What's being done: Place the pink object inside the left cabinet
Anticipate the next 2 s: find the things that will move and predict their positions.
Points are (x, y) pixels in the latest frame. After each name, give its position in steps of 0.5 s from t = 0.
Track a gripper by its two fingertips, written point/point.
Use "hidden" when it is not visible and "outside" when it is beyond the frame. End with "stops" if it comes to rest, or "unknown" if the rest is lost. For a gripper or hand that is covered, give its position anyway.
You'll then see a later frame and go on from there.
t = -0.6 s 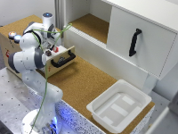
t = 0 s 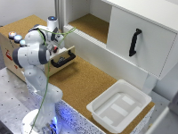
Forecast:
pink block: (56, 49) (56, 49) (55, 49) (56, 42) (56, 34)
gripper: (59, 49)/(51, 44) (60, 49)/(53, 45) (58, 47)/(55, 46) (57, 39)/(54, 38) (61, 32)/(57, 31)

